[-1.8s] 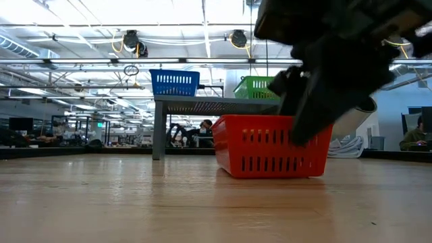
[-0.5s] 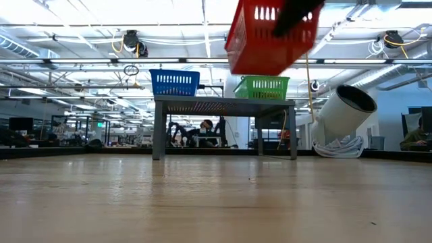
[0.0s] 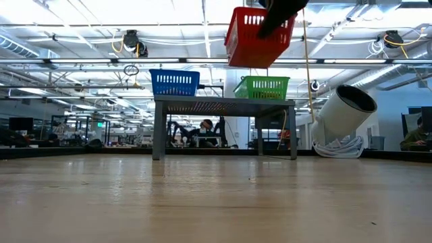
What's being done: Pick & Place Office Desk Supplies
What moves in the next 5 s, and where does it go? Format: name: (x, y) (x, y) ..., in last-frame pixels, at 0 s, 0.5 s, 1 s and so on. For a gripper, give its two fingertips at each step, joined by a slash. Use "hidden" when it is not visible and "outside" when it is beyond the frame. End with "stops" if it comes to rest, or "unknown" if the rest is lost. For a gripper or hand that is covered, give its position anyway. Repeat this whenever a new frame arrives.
red plastic basket: (261, 38) (251, 21) (246, 31) (239, 26) (235, 35) (234, 44) (233, 43) (230, 52) (230, 58) (231, 61) (230, 63)
robot's right gripper: (262, 36)/(262, 36) (252, 20)/(252, 20) (246, 30)/(246, 30) (240, 26)/(240, 26) (235, 38)/(235, 38) (234, 41)/(234, 41) (233, 39)/(233, 39) (229, 48)/(229, 48) (232, 56)/(232, 56) stops

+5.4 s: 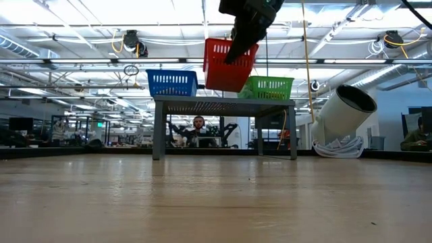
red plastic basket: (229, 65) (228, 69) (226, 73) (225, 78) (224, 83) stops
robot's right gripper: (230, 59)/(230, 59) (228, 59)/(228, 59) (223, 63)/(223, 63) (223, 75)/(223, 75) (218, 71)/(218, 73) (220, 74)/(221, 75) (221, 76)/(222, 76) (222, 62)/(222, 63) outside outside outside

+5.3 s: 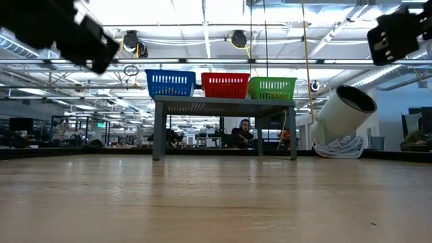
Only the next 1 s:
robot's left gripper: (108, 45)/(83, 29) (115, 94)/(95, 84) (132, 100)/(117, 92)
robot's right gripper: outside/(381, 15) (369, 61)/(345, 78) (339, 78)/(323, 90)

